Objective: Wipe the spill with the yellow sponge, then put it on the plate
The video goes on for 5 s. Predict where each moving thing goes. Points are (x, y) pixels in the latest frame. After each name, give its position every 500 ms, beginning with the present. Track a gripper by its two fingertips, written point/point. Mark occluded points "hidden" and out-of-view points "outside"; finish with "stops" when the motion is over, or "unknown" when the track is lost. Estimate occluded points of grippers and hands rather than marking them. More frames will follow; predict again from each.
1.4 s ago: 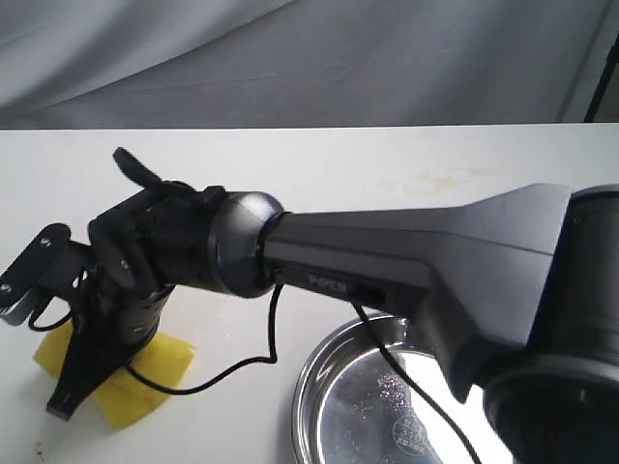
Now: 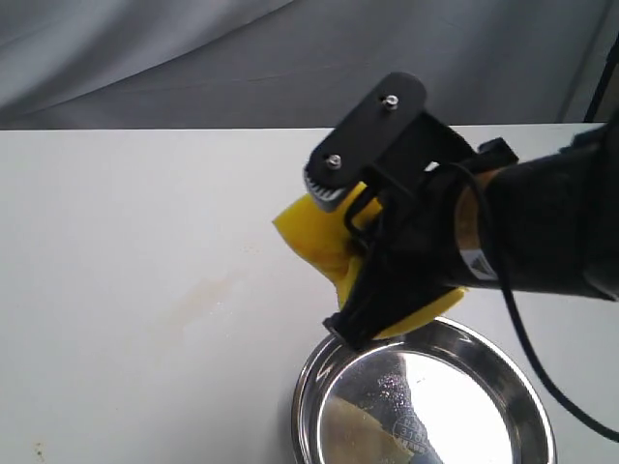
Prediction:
yellow sponge: (368, 259) (371, 298) (373, 336) (375, 360) (375, 361) (375, 361) (381, 373) (388, 387) (395, 401) stops
robot's right gripper: (367, 240)/(372, 235) (401, 295)/(406, 290) (386, 343)/(390, 337) (384, 343)/(388, 337) (384, 343)/(388, 337) (384, 343)/(388, 337) (386, 363)/(390, 358) (377, 362)/(381, 356) (405, 390)/(409, 384) stops

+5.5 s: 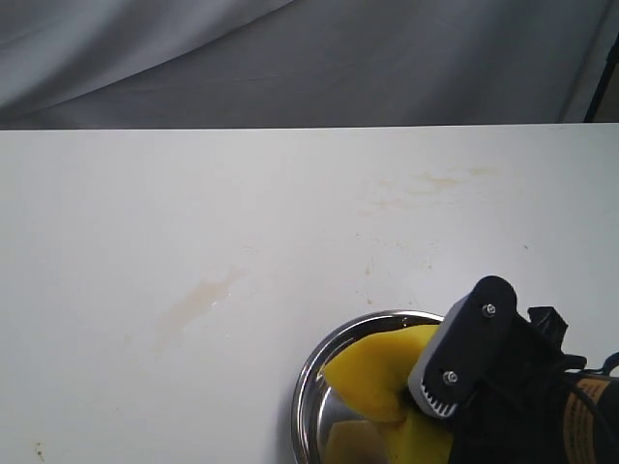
yellow sponge: (406, 403) (415, 395) (445, 396) (457, 396) stops
robot's right gripper: (417, 390)/(421, 384) (424, 380)/(428, 375) (414, 397)/(487, 329) (415, 365)/(485, 303) (540, 236)/(560, 217) (571, 251)/(571, 251) (549, 308)/(549, 308) (547, 316)/(547, 316) (534, 373)/(534, 373) (496, 442)/(496, 442) (537, 429)/(537, 429)

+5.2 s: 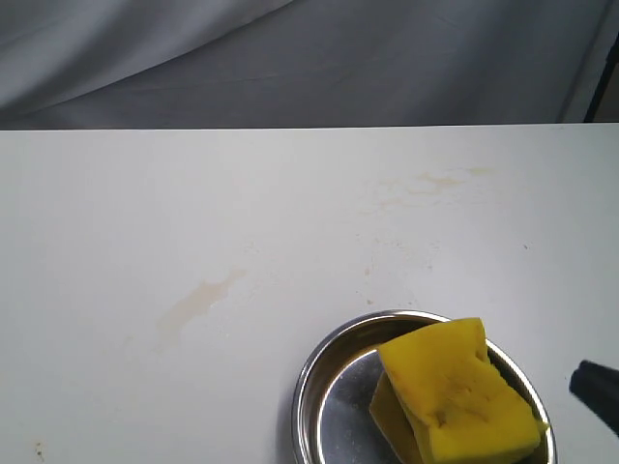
robot's right gripper: (582, 375)/(582, 375) outside outside outside outside outside stops

